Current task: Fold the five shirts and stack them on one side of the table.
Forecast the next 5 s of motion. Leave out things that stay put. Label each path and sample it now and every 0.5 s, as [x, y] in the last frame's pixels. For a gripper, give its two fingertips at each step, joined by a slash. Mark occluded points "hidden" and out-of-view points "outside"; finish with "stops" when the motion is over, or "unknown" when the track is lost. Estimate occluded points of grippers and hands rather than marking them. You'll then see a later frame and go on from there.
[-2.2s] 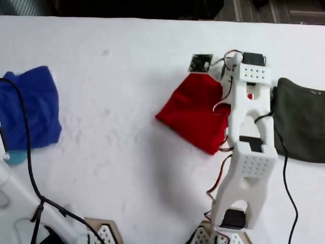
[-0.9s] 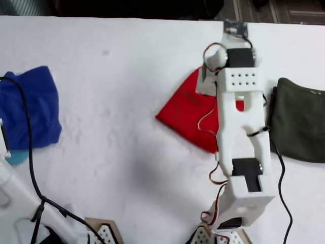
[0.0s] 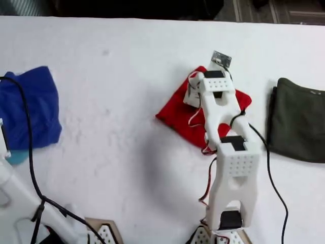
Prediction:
red shirt: [205, 109] [206, 106] [205, 108] [204, 110] [204, 109] [203, 108] [205, 107] [235, 100] [264, 100] [290, 102] [308, 105]
right gripper: [203, 110]/[225, 116] [215, 108]/[226, 112] [213, 111]/[229, 114] [211, 107]/[231, 109] [213, 107]/[230, 108] [216, 114]/[225, 115] [221, 112]/[228, 113] [249, 99]/[255, 100] [277, 99]/[283, 99] [303, 102]/[309, 102] [320, 108]/[324, 108]

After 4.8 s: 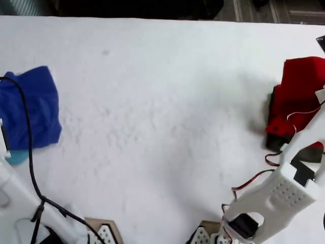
red shirt: [306, 103] [307, 111] [306, 115] [305, 116] [303, 117] stops
right gripper: [319, 104]/[324, 104] [321, 113]/[324, 112] [320, 116]/[324, 113] [306, 124]/[319, 121] [299, 121]/[315, 117] [301, 112]/[317, 108] [305, 112]/[319, 110] [309, 112]/[322, 112] [315, 108]/[324, 109] [306, 104]/[320, 101] [274, 121]/[289, 116]

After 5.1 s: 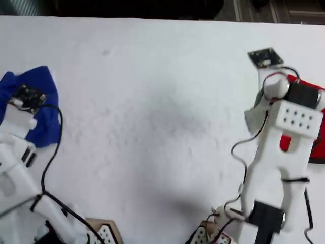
blue printed shirt: [28, 109] [28, 109] [28, 108] [27, 99] [30, 78] [49, 84] [68, 91] [81, 102] [77, 113] [76, 115] [76, 115]
left gripper: [16, 146]/[23, 150] [25, 128]/[45, 145] [35, 116]/[59, 136] [35, 95]/[42, 99] [29, 59]/[34, 62] [27, 63]/[32, 66] [26, 67]/[31, 70] [18, 78]/[23, 81] [16, 94]/[22, 98] [48, 99]/[65, 108] [70, 97]/[93, 111]
right gripper: [266, 125]/[282, 120] [261, 137]/[276, 132] [257, 141]/[272, 136] [252, 139]/[267, 133] [245, 133]/[259, 126] [245, 133]/[259, 126] [245, 133]/[259, 126] [242, 134]/[256, 126] [233, 134]/[247, 126] [237, 137]/[251, 129] [240, 140]/[254, 132]

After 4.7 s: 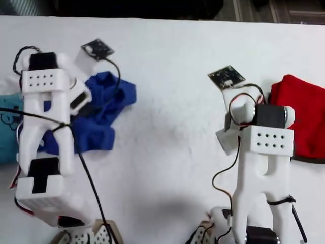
blue printed shirt: [76, 115] [76, 115] [76, 115] [76, 112] [76, 103] [75, 94] [80, 96] [93, 115] [107, 134] [107, 143] [104, 148]
left gripper: [64, 103]/[88, 114] [74, 93]/[97, 109] [79, 90]/[95, 99] [72, 79]/[78, 82] [60, 61]/[65, 64] outside outside outside [33, 94]/[38, 98] [27, 118]/[31, 123] [20, 146]/[24, 151]
right gripper: [240, 139]/[254, 132] [240, 140]/[254, 132] [240, 140]/[254, 132] [240, 140]/[254, 132] [240, 141]/[255, 133] [243, 142]/[257, 135] [239, 142]/[253, 135] [226, 139]/[240, 131] [213, 136]/[227, 128] [182, 145]/[195, 132] [153, 158]/[166, 141]

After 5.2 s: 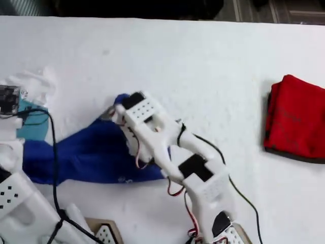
blue printed shirt: [103, 149] [103, 151] [103, 152] [103, 153] [103, 152] [102, 151] [102, 150] [109, 119] [116, 88] [124, 115] [128, 147]
left gripper: [17, 154]/[21, 159] [12, 162]/[16, 167] [13, 163]/[16, 168] [13, 164]/[17, 169] [14, 163]/[18, 168] [16, 162]/[19, 167] [17, 160]/[21, 165] outside outside outside outside
right gripper: [153, 166]/[167, 149] [160, 177]/[173, 161] [159, 178]/[169, 162] [157, 178]/[166, 163] [157, 169]/[164, 157] [158, 155]/[164, 146] [159, 140]/[164, 135] [201, 101]/[207, 94] [243, 62]/[251, 52] [282, 89]/[291, 83] [306, 126]/[318, 123]

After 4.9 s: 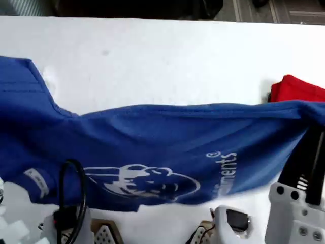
blue printed shirt: [129, 147] [123, 142] [120, 121] [125, 116] [126, 108] [127, 113] [132, 135] [133, 139] [133, 143] [133, 145] [131, 146]
left gripper: outside outside [7, 47]/[11, 50] [38, 24]/[44, 30] [57, 12]/[63, 17] [59, 43]/[65, 47] [64, 90]/[69, 94] [64, 124]/[70, 127] [62, 146]/[67, 149] [61, 161]/[67, 164] [58, 162]/[73, 175]
right gripper: [312, 124]/[322, 123] [280, 126]/[294, 118] [246, 94]/[251, 86] [217, 67]/[222, 61] [204, 52]/[209, 48] [206, 63]/[211, 59] [214, 94]/[219, 90] [215, 121]/[219, 118] [214, 137]/[219, 133] [214, 148]/[218, 144] [220, 155]/[231, 141]

